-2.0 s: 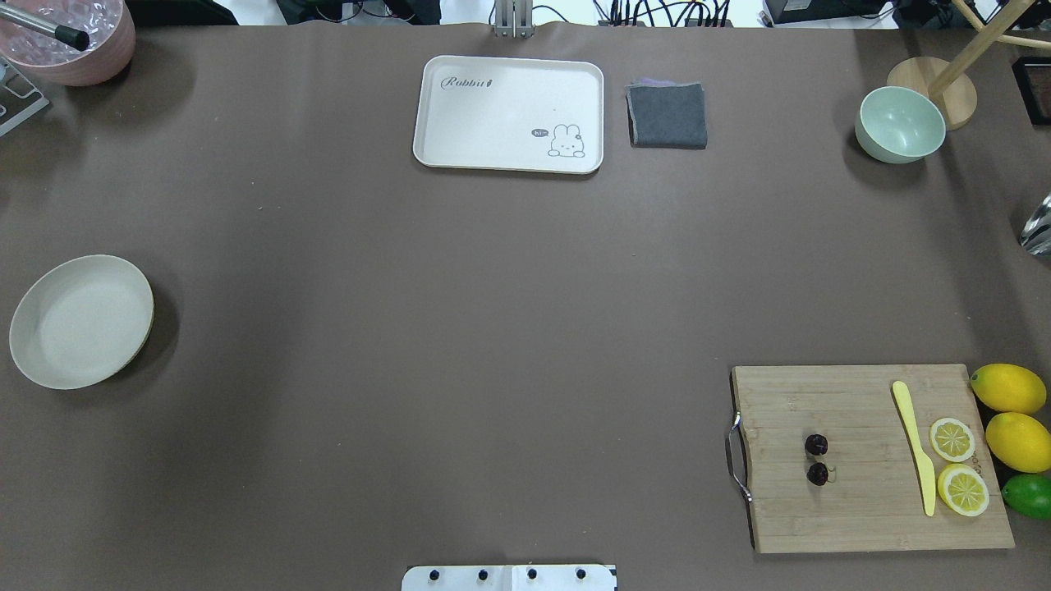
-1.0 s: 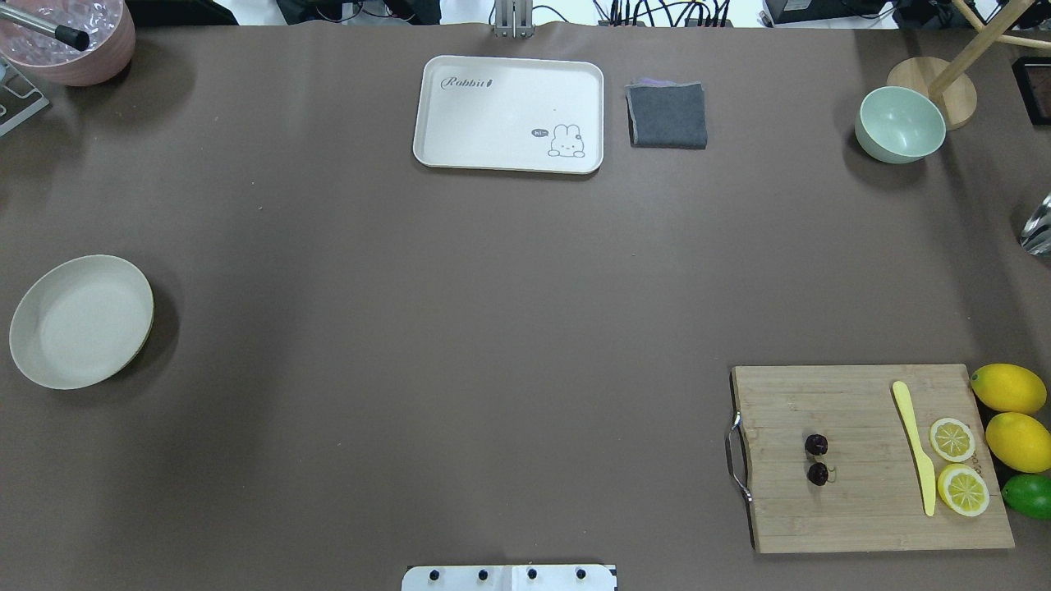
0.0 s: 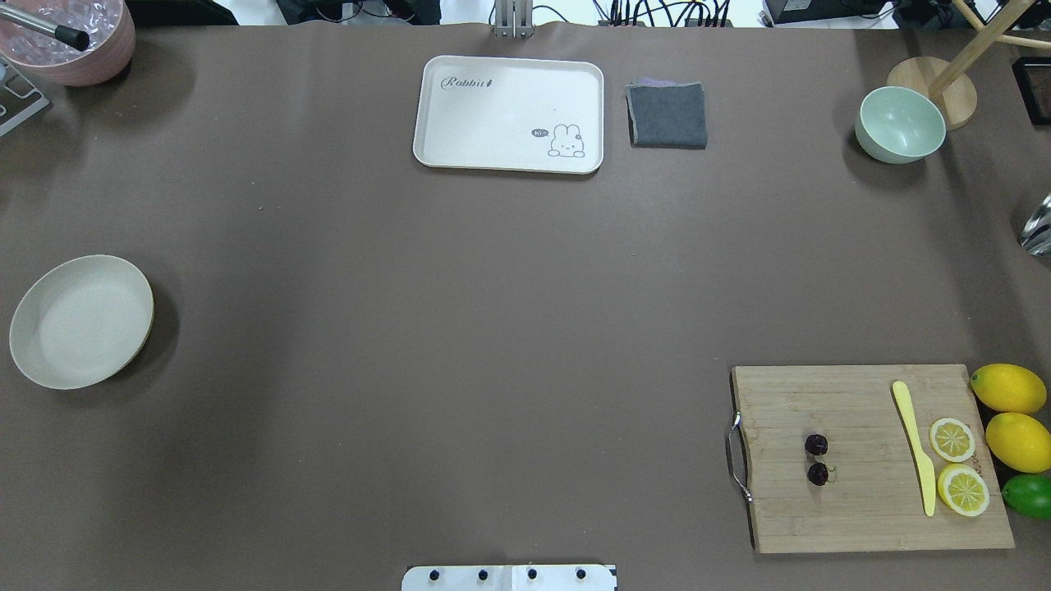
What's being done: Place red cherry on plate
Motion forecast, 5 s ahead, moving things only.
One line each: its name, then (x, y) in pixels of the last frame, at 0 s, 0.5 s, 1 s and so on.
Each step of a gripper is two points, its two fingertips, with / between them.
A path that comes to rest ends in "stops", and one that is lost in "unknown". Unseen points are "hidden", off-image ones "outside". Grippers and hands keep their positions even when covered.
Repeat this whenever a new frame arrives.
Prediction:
round cream plate: (82, 322) (82, 322) (82, 322) (82, 322) (82, 322) (82, 322) (84, 321) (86, 320) (76, 273) (183, 188) (371, 196)
robot's left gripper: outside outside outside outside outside outside/(43, 271) (21, 289)/(61, 297) (39, 304)/(43, 304) (18, 266)/(20, 266) (105, 182)/(107, 181) (310, 212)/(312, 211)

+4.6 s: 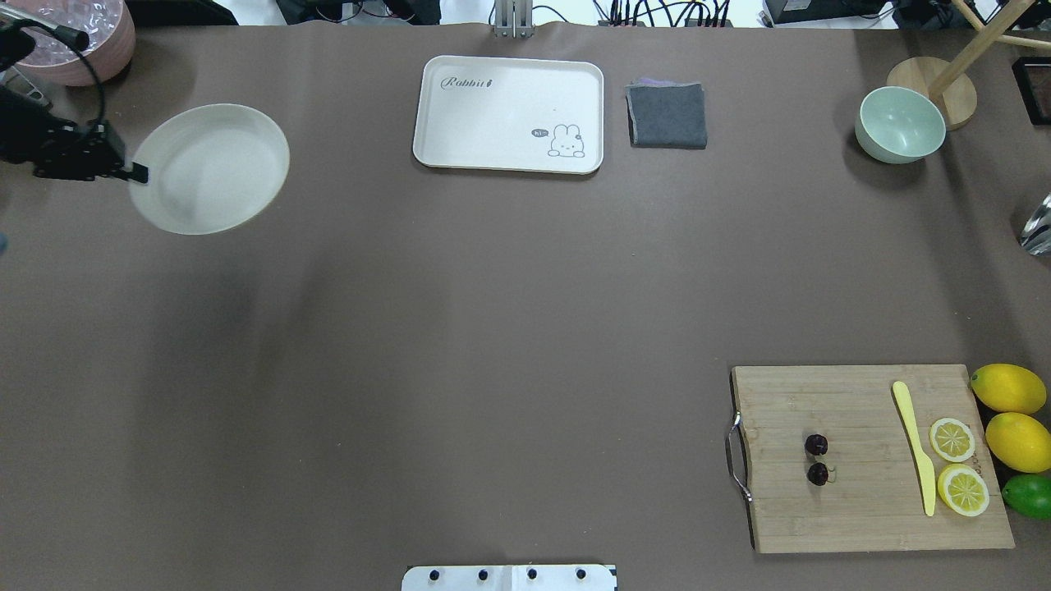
round cream plate: (209, 169) (407, 211) (503, 291) (510, 329) (511, 337) stops
robot's left gripper: (149, 180)/(152, 179) (348, 228)/(350, 226) (443, 317)/(445, 316) (447, 347)/(450, 346) (441, 348)/(455, 343) (376, 280)/(429, 264) (260, 180)/(321, 175) (196, 164)/(259, 164) (187, 172)/(247, 174) stops
robot's right gripper: outside outside outside outside (1034, 177)/outside (901, 221)/(975, 235) (788, 320)/(857, 336) (814, 412)/(880, 421) (816, 448)/(881, 452) (809, 467)/(870, 469) (830, 467)/(840, 467)

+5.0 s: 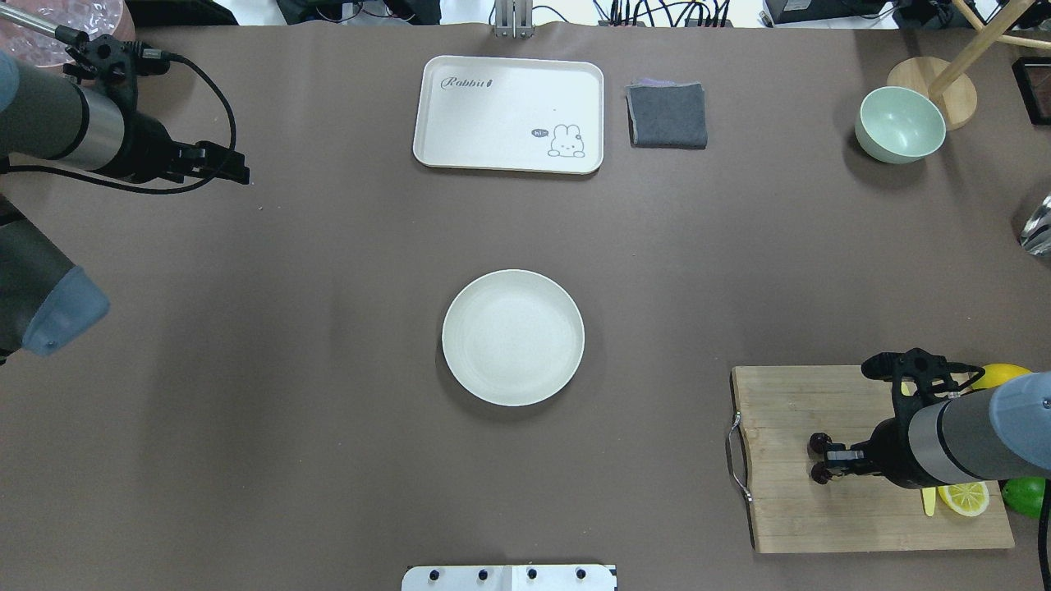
pair of dark red cherries: (821, 458) (810, 430) (714, 366) (622, 327) (535, 325) (522, 349) (521, 363) stops
robot's left gripper: (186, 175)/(246, 177) (186, 174)/(246, 176) (145, 169)/(206, 178) (44, 159)/(105, 177) outside/(39, 204) outside/(26, 212) outside/(15, 212) outside outside outside outside
robot's right gripper: (832, 466)/(839, 466) (835, 439)/(836, 439) (773, 381)/(775, 381) (612, 321)/(614, 322) (544, 328)/(545, 328) (525, 346)/(535, 346) (532, 290)/(591, 293) (731, 212)/(798, 207) (991, 193)/outside outside outside

